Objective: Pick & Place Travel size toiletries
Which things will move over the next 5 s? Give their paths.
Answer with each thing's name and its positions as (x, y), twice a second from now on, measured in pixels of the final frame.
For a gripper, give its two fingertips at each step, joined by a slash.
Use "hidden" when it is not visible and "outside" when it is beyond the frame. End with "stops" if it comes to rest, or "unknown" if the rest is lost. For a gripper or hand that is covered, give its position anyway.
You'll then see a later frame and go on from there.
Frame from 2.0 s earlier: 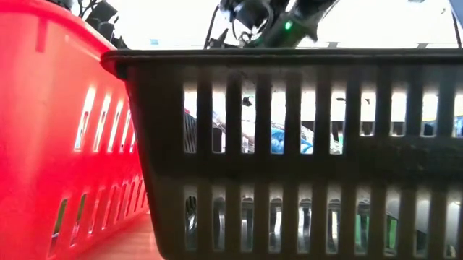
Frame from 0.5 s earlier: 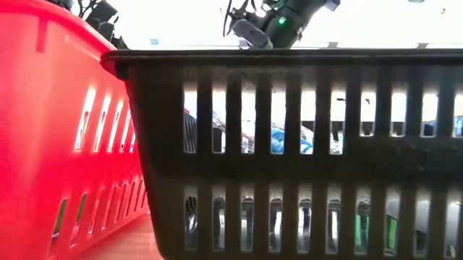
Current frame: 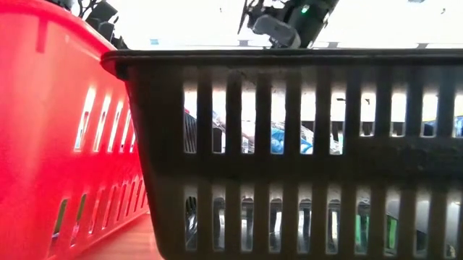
pale yellow-green toiletry packet: hidden hidden (373, 47) (398, 42) (418, 38) hidden hidden hidden hidden hidden hidden
left gripper: (145, 76)/(137, 78) (145, 76)/(137, 78) (148, 74)/(140, 77) (152, 71)/(145, 74) (156, 69)/(148, 72) stops
right gripper: (276, 85)/(284, 87) (304, 72)/(311, 74) (323, 55)/(330, 56) (344, 56)/(352, 58) (365, 64)/(374, 65) (380, 86)/(392, 88) (378, 85)/(396, 87) (377, 84)/(401, 86) (365, 76)/(389, 79) (335, 59)/(351, 64) (306, 41)/(313, 49)

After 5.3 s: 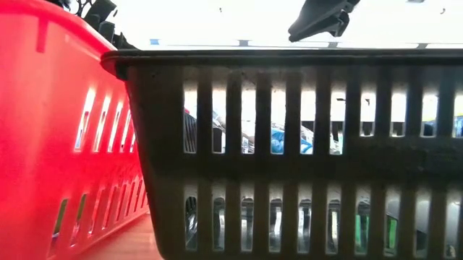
right gripper: (289, 31)/(291, 40) (270, 40)/(275, 47) (248, 68)/(263, 72) (240, 96)/(260, 96) (239, 98)/(261, 99) (241, 102)/(266, 105) (243, 105)/(270, 111) (245, 108)/(273, 116) (248, 109)/(273, 117) (253, 112)/(269, 117) (257, 114)/(265, 117)

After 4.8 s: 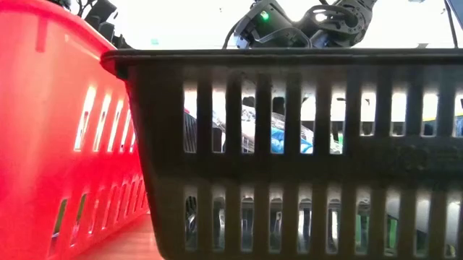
right gripper: (257, 114)/(265, 117) (257, 114)/(265, 117) (257, 110)/(265, 113) (274, 98)/(282, 100) (298, 82)/(306, 84) (335, 74)/(342, 75) (362, 94)/(370, 95) (377, 122)/(386, 123) (376, 125)/(386, 126) (372, 126)/(393, 126) (329, 94)/(346, 97)

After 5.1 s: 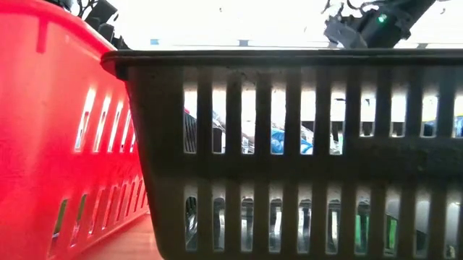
right gripper: (318, 87)/(334, 90) (275, 65)/(286, 69) (264, 60)/(274, 65) (253, 55)/(262, 61) (244, 75)/(256, 80) (235, 96)/(251, 99) (236, 106)/(258, 109) (239, 114)/(265, 118) (243, 132)/(269, 136) (247, 144)/(268, 147) (250, 156)/(267, 158)

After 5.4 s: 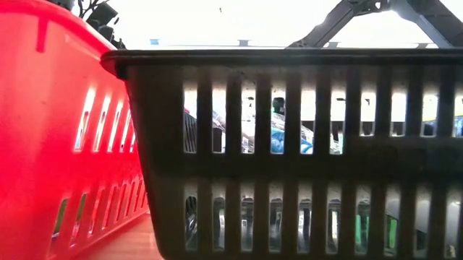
right gripper: (253, 166)/(266, 168) (254, 159)/(263, 160) (253, 126)/(261, 129) (252, 87)/(260, 89) (252, 85)/(260, 87) (264, 86)/(272, 88) (289, 88)/(297, 90) (331, 83)/(339, 84) (352, 95)/(361, 97) (373, 107)/(382, 109) (375, 112)/(391, 113)

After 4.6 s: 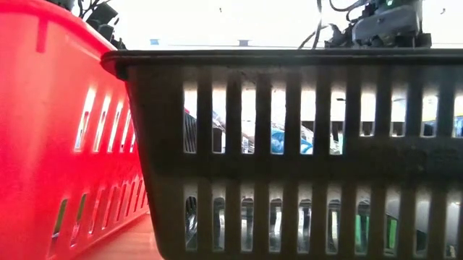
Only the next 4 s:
right gripper: (378, 110)/(386, 111) (375, 113)/(393, 114) (372, 116)/(399, 116) (374, 105)/(404, 105) (390, 105)/(420, 105) (407, 118)/(436, 118) (413, 126)/(440, 126) (416, 127)/(441, 127) (417, 128)/(439, 128)

